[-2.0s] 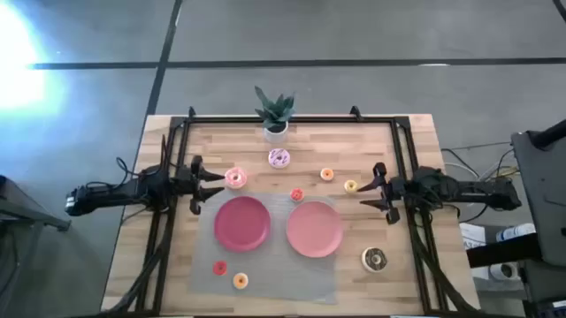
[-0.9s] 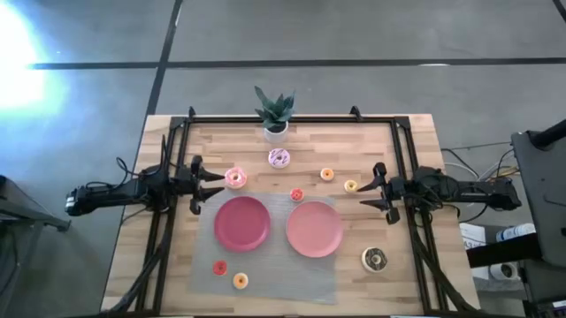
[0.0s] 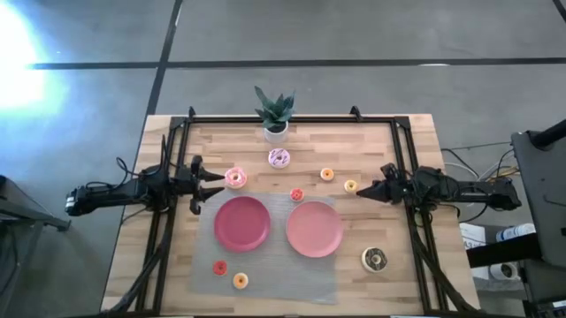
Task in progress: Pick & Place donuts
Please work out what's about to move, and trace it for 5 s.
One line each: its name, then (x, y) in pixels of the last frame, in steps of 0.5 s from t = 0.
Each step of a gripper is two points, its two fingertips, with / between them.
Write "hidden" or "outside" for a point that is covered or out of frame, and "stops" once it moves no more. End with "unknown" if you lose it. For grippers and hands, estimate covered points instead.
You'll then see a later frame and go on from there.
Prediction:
chocolate frosted donut: (374, 260) (374, 260) (374, 260) (374, 260) (374, 260) (362, 252) (334, 233) (324, 233) stops
robot's right gripper: (358, 194)/(356, 194) (360, 214)/(362, 213) (378, 240)/(382, 233) (380, 252)/(384, 240) (377, 257)/(379, 243) (371, 252)/(372, 245) (340, 225)/(340, 224) (327, 233)/(327, 233) (325, 231)/(327, 220) (299, 184)/(306, 178) (283, 154)/(293, 152)

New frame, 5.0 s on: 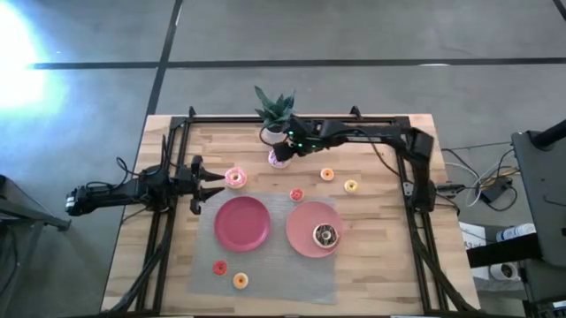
lilac striped donut: (279, 158) (279, 158) (279, 158) (281, 158) hidden hidden (312, 215) stops
robot's left gripper: (224, 180)/(224, 188) (224, 180)/(224, 188) (224, 180)/(224, 188) (224, 180)/(224, 188) (224, 180)/(224, 188) (224, 180)/(224, 188) (225, 180)/(224, 188) (225, 180)/(224, 188) (224, 181)/(223, 183) (218, 162)/(217, 161) (224, 164)/(229, 165)
robot's right gripper: (283, 154)/(293, 152) (281, 156)/(290, 152) (280, 158)/(289, 156) (285, 158)/(290, 157) (296, 173)/(296, 173) (313, 212)/(313, 212) (313, 212)/(319, 208) (309, 208)/(317, 200) (299, 191)/(308, 184) (297, 187)/(306, 180) (296, 185)/(305, 179)

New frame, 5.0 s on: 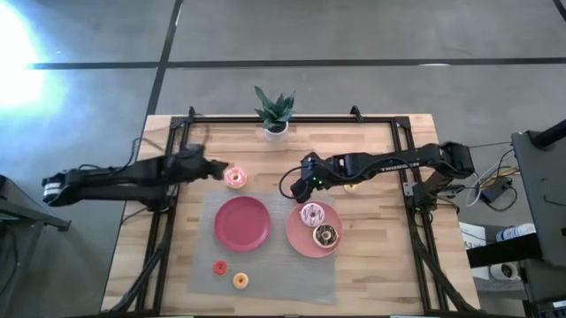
pink sprinkled donut: (235, 178) (235, 178) (235, 178) (252, 188) (273, 200) (295, 212) (299, 220) (300, 226) (301, 232) stops
robot's left gripper: (224, 164)/(229, 165) (232, 162)/(237, 165) (230, 170)/(235, 173) (233, 171)/(233, 171) (263, 178)/(263, 178) (297, 201)/(297, 201) (303, 223)/(303, 225) (299, 213)/(299, 222) (282, 182)/(284, 192) (253, 171)/(256, 179) (239, 168)/(243, 175)
robot's right gripper: (296, 185)/(305, 179) (298, 188)/(306, 181) (298, 188)/(307, 182) (298, 189)/(307, 183) (310, 168)/(320, 162) (324, 162)/(335, 157) (333, 161)/(344, 156) (334, 164)/(345, 159) (355, 190)/(367, 187) (353, 187)/(364, 186) (352, 185)/(361, 185)

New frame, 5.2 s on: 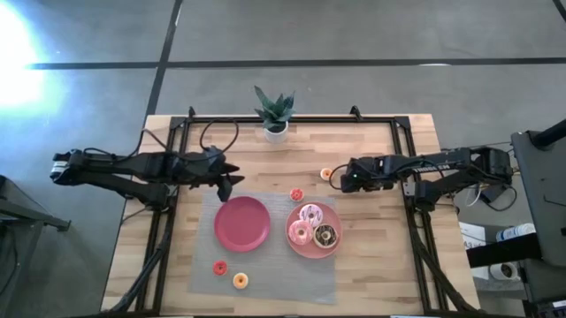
robot's left gripper: (238, 168)/(242, 175) (227, 168)/(232, 175) (211, 173)/(216, 179) (201, 171)/(205, 176) (197, 167)/(202, 173) (195, 169)/(199, 175) (195, 170)/(200, 177) (197, 178)/(201, 184) stops
robot's right gripper: (353, 188)/(361, 188) (344, 186)/(345, 186) (309, 178)/(310, 178) (269, 201)/(269, 201) (259, 224)/(259, 224) (258, 227)/(263, 221) (288, 197)/(295, 190) (298, 195)/(305, 187) (296, 199)/(303, 192) (288, 196)/(289, 195) (247, 197)/(247, 197)

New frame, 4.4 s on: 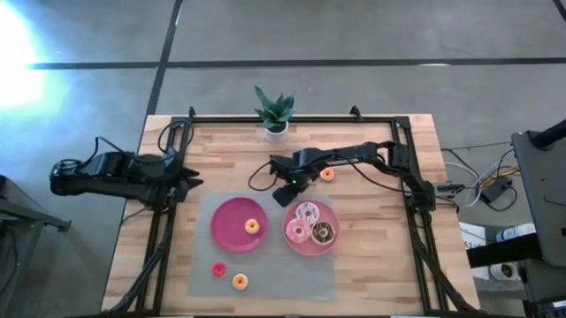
small orange donut: (327, 175) hidden hidden hidden hidden (327, 175) (327, 175) (327, 175) (318, 169) (279, 145) (258, 134)
robot's left gripper: (201, 176)/(205, 182) (201, 176)/(205, 182) (198, 174)/(202, 180) (197, 174)/(200, 180) (197, 174)/(200, 181) (197, 174)/(200, 180) (197, 171)/(201, 178) (196, 167)/(201, 173) (196, 166)/(201, 172) (211, 158)/(212, 161) (217, 157)/(213, 159)
robot's right gripper: (289, 198)/(292, 195) (254, 193)/(254, 193) (238, 213)/(239, 213) (244, 215)/(250, 212) (271, 196)/(277, 190) (310, 169)/(315, 165) (321, 172)/(327, 169) (326, 176)/(332, 174) (324, 176)/(324, 175) (280, 138)/(280, 138) (268, 118)/(268, 118)

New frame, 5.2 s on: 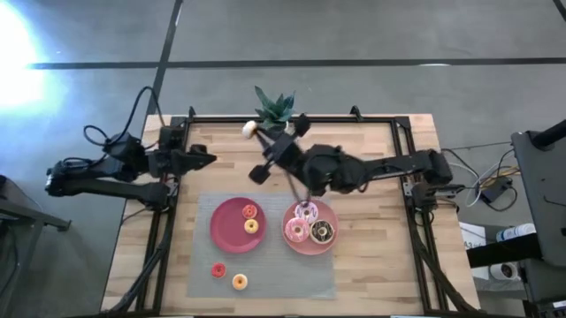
small orange donut: (249, 130) (243, 136) (251, 131) (277, 124) (273, 176) (278, 194) (281, 197) (279, 195) (275, 185) (271, 172) (272, 163)
robot's left gripper: (224, 160)/(219, 161) (226, 145)/(218, 144) (232, 139)/(226, 138) (226, 145)/(222, 149) (235, 156)/(235, 162) (245, 169)/(243, 175) (261, 178)/(258, 184) (264, 171)/(263, 177) (261, 171)/(262, 177) (260, 168)/(261, 174) (259, 164)/(261, 169)
robot's right gripper: (254, 127)/(254, 127) (244, 134)/(244, 134) (246, 130)/(246, 129) (281, 124)/(281, 124) (270, 183)/(270, 183) (281, 196)/(281, 196) (284, 200)/(284, 200) (281, 196)/(281, 196) (275, 183)/(275, 183) (273, 173)/(273, 173) (275, 162)/(275, 162)

